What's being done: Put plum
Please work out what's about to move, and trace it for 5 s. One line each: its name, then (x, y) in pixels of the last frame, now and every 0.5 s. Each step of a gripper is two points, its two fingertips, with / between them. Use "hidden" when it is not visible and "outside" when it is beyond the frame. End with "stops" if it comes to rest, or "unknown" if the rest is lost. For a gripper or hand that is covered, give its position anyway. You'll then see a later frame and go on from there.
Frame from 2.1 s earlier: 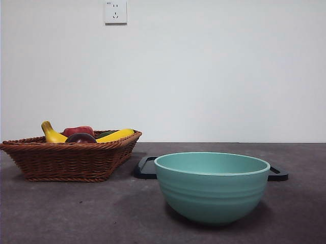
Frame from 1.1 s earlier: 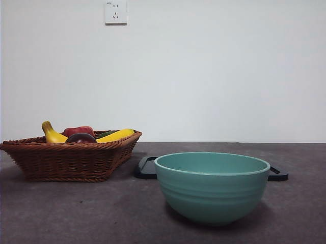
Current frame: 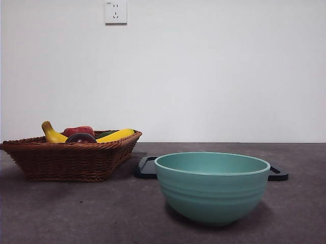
dark red plum: (81, 147) (81, 147) (81, 147) (81, 147) (81, 147) (81, 146) (95, 90) (159, 78) (207, 151) (210, 175) (214, 178)
left gripper: outside outside (41, 68)/(78, 50) (58, 131)/(95, 123) (63, 149)/(100, 146) (68, 151)/(97, 149) (79, 96)/(111, 92) (140, 90)/(177, 79) (187, 155)/(227, 158) (191, 177)/(231, 184) (181, 152)/(223, 157)

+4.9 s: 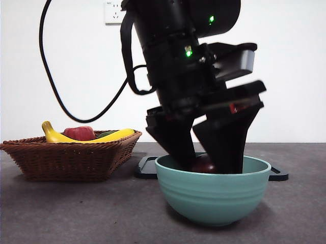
dark red plum: (214, 178) (214, 178) (214, 178) (214, 178) (214, 178) (214, 178) (210, 159) (198, 107) (201, 135) (201, 147) (200, 148)
teal bowl: (213, 188) (213, 188) (213, 188) (213, 188) (213, 188) (213, 188) (208, 169) (194, 116) (199, 140) (199, 153) (198, 154)
left gripper: (192, 176)/(235, 185) (137, 59)/(173, 52) outside (36, 43)/(51, 0) (38, 42)/(53, 0) stops
right gripper: outside outside outside outside (289, 37)/(318, 52) (240, 143)/(271, 155) (231, 153)/(248, 156) (221, 105)/(227, 109) (220, 132)/(226, 134) (220, 144)/(226, 146) (227, 116)/(242, 123)

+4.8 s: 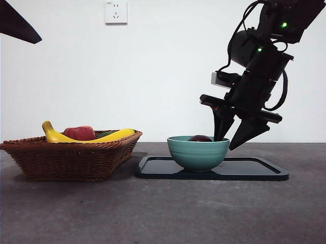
dark red plum: (200, 148) (200, 148) (200, 148) (200, 148) (200, 148) (200, 148) (200, 148) (200, 148) (200, 148) (200, 148) (200, 133)
left gripper: (39, 41)/(54, 0) (40, 41)/(55, 0) (42, 40)/(57, 0) (44, 39)/(59, 0) (45, 38)/(60, 0) (119, 46)/(145, 19) (169, 88)/(199, 73) (184, 132)/(215, 128) (186, 145)/(217, 143) (187, 147)/(215, 146) (187, 133)/(213, 132)
right gripper: (215, 144)/(230, 149) (247, 68)/(263, 77) (276, 30)/(293, 42) (291, 47)/(308, 60) stops

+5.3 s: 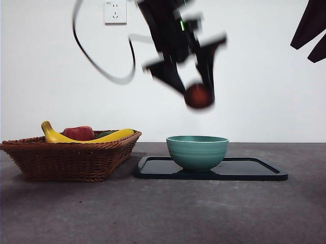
dark red plum: (199, 96) (132, 1) (101, 62) (83, 126) (84, 146) stops
left gripper: (186, 96)/(212, 95) (119, 0)/(147, 0) (85, 59)/(116, 57) (69, 123)/(98, 123) (70, 144)/(100, 146) (69, 130)/(103, 130) (71, 79)/(103, 64) (58, 56)/(89, 25) (45, 55)/(75, 16) stops
right gripper: (293, 47)/(310, 61) (293, 48)/(311, 61) (293, 48)/(311, 61) (293, 48)/(311, 61) (293, 48)/(311, 61) (293, 48)/(311, 61) (293, 48)/(311, 61) (293, 48)/(311, 61) (285, 34)/(304, 47) (257, 32)/(278, 43) (230, 83)/(250, 89)

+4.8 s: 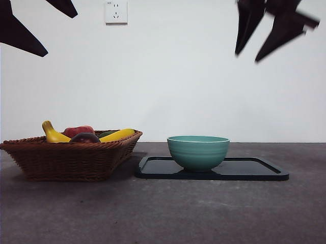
teal bowl: (198, 154) (198, 154) (200, 153) (204, 104) (219, 38) (218, 113) (216, 173) (213, 186) stops
right gripper: (236, 55)/(256, 62) (223, 118)/(242, 122) (222, 144)/(231, 147) (226, 97)/(232, 99) (251, 29)/(260, 33) (246, 98)/(255, 102) (242, 157)/(253, 161) (233, 167)/(254, 171) (231, 69)/(253, 80) (270, 7)/(290, 30) (284, 3)/(302, 30)

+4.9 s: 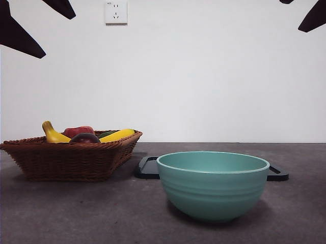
left gripper: (43, 56)/(73, 17) (45, 54)/(72, 19) (53, 44)/(63, 31) (56, 40)/(60, 36) (53, 34)/(57, 29) outside outside outside outside outside outside
right gripper: (284, 3)/(302, 30) (284, 3)/(301, 30) (288, 11)/(296, 22) (289, 14)/(294, 19) stops

